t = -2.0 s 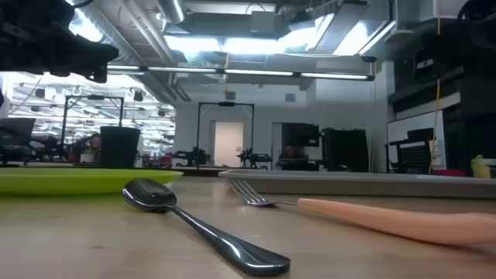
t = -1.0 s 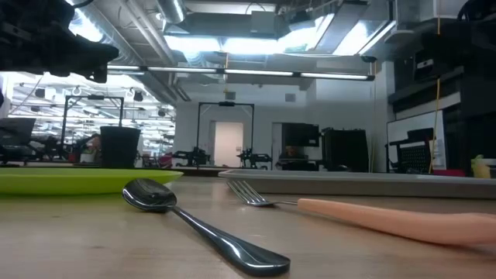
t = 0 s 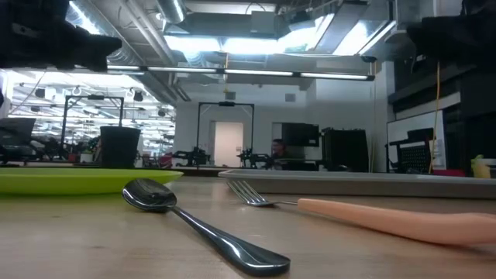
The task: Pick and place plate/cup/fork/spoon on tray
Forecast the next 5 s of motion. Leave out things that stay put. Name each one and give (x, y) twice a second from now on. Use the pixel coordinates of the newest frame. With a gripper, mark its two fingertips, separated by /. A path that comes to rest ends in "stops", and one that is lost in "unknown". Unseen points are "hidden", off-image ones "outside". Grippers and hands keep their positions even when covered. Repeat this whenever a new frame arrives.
robot's left gripper: (121, 42)/(121, 42) outside (148, 49)/(148, 49) (155, 61)/(155, 61) (144, 69)/(146, 69) (127, 93)/(131, 93) (131, 118)/(134, 118) (132, 120)/(135, 120) (133, 119)/(136, 119) (129, 125)/(132, 125) (127, 126)/(130, 127)
robot's right gripper: (419, 29)/(406, 36) outside outside outside/(411, 1) stops

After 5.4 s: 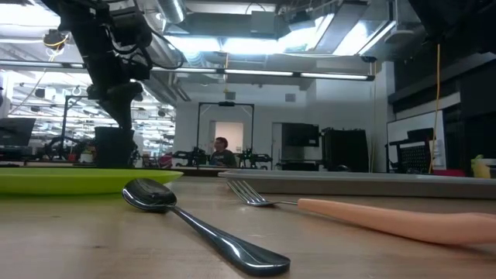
dark plastic cup: (114, 150) (114, 150) (114, 150) (113, 150) (114, 149) (177, 111) (228, 97) (242, 117) (257, 137) (263, 150) (273, 150)
robot's left gripper: (126, 125)/(129, 126) (120, 127)/(123, 128) (117, 127)/(119, 129) (117, 126)/(120, 128) (115, 130)/(117, 130) (178, 97)/(178, 97) (251, 71)/(251, 71) (263, 114)/(263, 114) (262, 115)/(263, 115) (262, 115)/(263, 115) (245, 114)/(246, 114)

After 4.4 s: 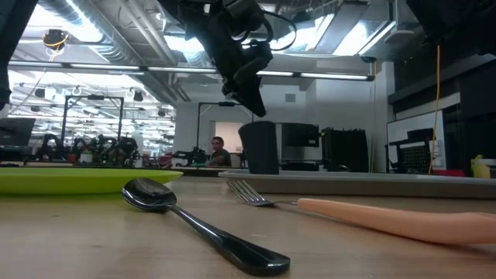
dark plastic cup: (260, 150) (273, 150) (273, 150) (273, 151) (273, 152) (272, 153) (272, 153) (272, 153) (272, 153) (271, 153) (265, 153)
robot's left gripper: (262, 115)/(263, 115) (255, 115)/(256, 115) (234, 127)/(234, 126) (278, 144)/(278, 144) (271, 150)/(272, 150) (268, 153)/(269, 153) (312, 104)/(313, 104) (311, 91)/(312, 91) (317, 124)/(318, 124) (303, 138)/(303, 139) (293, 141)/(294, 142)
robot's right gripper: outside/(410, 3) (415, 1)/(408, 7) (413, 4)/(406, 10) (413, 5)/(406, 11) (413, 5)/(406, 11) (412, 6)/(405, 12) (412, 6)/(405, 12) (412, 6)/(405, 12) (411, 8)/(404, 14) stops

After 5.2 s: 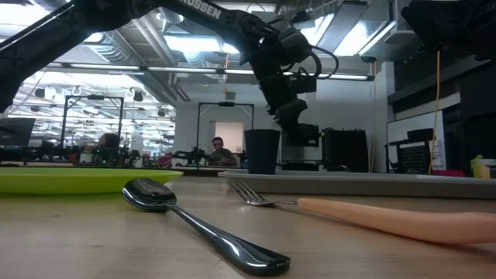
lime green plate: (82, 181) (82, 181) (82, 181) (82, 181) (82, 181) (82, 181) (82, 181) (82, 181) (82, 181) (89, 172) (98, 161)
robot's left gripper: (297, 139)/(297, 139) (279, 106)/(279, 105) (171, 81)/(170, 80) (86, 122)/(86, 122) (67, 130)/(67, 129) (86, 126)/(87, 123) (121, 133)/(123, 127) (117, 156)/(118, 151) (116, 169)/(115, 165) (109, 176)/(106, 172) (106, 172)/(106, 171)
robot's right gripper: (410, 11)/(403, 16) (410, 12)/(403, 17) (409, 14)/(400, 23) (410, 12)/(401, 21) (411, 8)/(402, 18) (411, 8)/(402, 19) (411, 8)/(402, 19) (410, 12)/(400, 22) (408, 17)/(398, 28) stops

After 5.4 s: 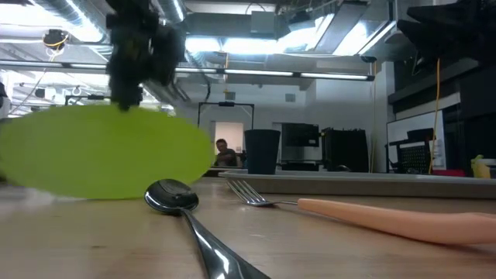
lime green plate: (105, 152) (277, 37) (334, 73) (376, 105) (377, 131) (373, 140) (373, 142) (370, 146) (365, 150) (364, 150) (360, 152)
robot's left gripper: (124, 110)/(124, 110) (225, 44)/(225, 44) (275, 69)/(275, 69) (315, 90)/(315, 90) (319, 109)/(319, 109) (316, 115)/(316, 115) (314, 117)/(315, 117) (312, 120)/(313, 119) stops
robot's right gripper: (408, 18)/(398, 29) (407, 18)/(398, 29) outside outside outside outside outside outside outside stops

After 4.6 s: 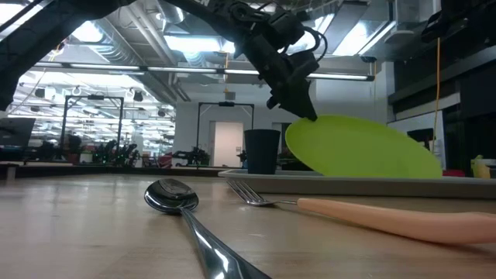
lime green plate: (363, 150) (359, 152) (349, 162) (345, 176) stops
robot's left gripper: (313, 120)/(314, 119) (310, 121)/(311, 121) (310, 120)/(313, 119) (320, 101)/(323, 98) (236, 118)/(236, 115) (174, 128)/(168, 124) (114, 139)/(109, 137) (110, 120)/(104, 117) (119, 80)/(114, 76) (123, 67)/(117, 62) (118, 66)/(110, 61)

